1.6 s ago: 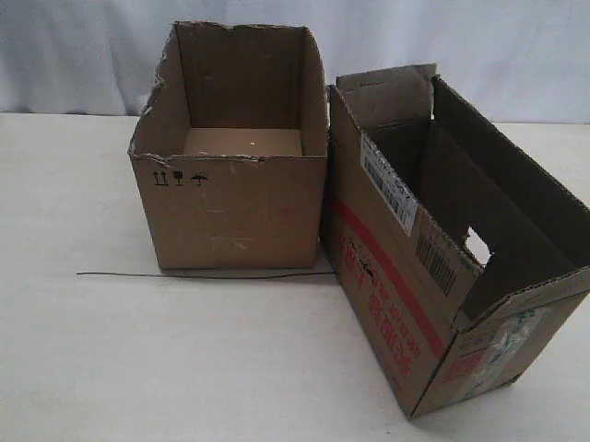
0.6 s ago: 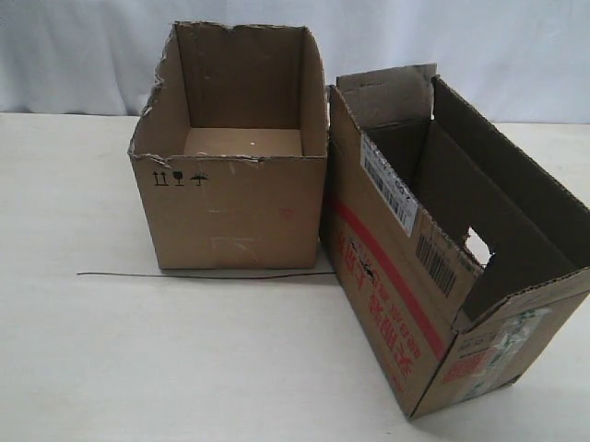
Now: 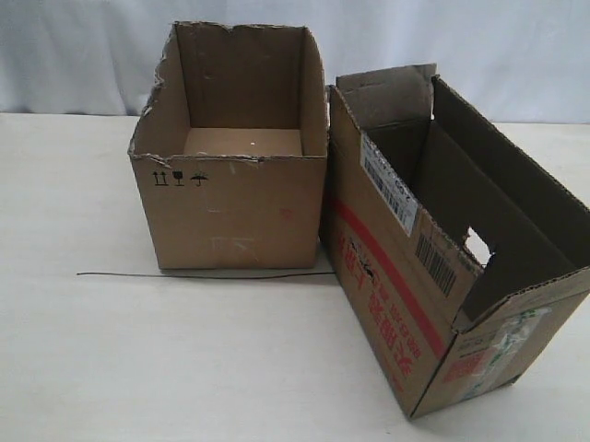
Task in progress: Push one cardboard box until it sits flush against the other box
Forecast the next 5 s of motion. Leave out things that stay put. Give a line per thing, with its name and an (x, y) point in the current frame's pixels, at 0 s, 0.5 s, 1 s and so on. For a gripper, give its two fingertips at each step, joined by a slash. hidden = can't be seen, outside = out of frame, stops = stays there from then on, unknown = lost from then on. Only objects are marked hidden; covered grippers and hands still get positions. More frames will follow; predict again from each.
long cardboard box with red print: (447, 242) (447, 242) (447, 242) (439, 230) (427, 205) (419, 183) (407, 157) (395, 142) (394, 137) stops
robot's right gripper: outside outside (549, 376)/(554, 375) (476, 327)/(481, 326) (453, 296)/(457, 295) (447, 266)/(451, 266) (421, 224)/(424, 224) (397, 203)/(400, 203) (397, 176)/(400, 176) (542, 59)/(547, 59) outside

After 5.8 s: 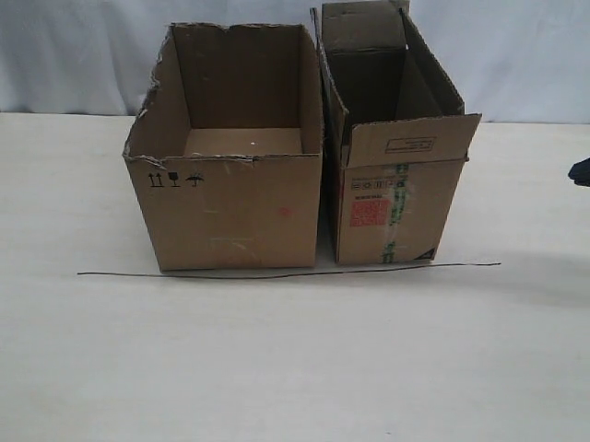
robot's right gripper: (578, 172)/(581, 175) (486, 188)/(488, 191) (496, 171)/(499, 173) (493, 175)/(495, 177) (473, 182)/(475, 184) (452, 163)/(454, 166) (417, 169)/(418, 171) (423, 156)/(423, 159) (421, 146)/(422, 149) (523, 125)/(524, 128) (562, 215)/(564, 217)

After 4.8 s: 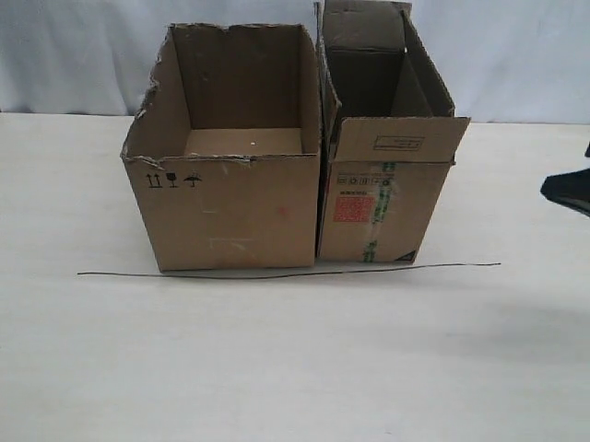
robot's right gripper: (552, 181)/(554, 183) (561, 230)/(564, 232) (561, 230)/(564, 232) outside outside outside outside stops

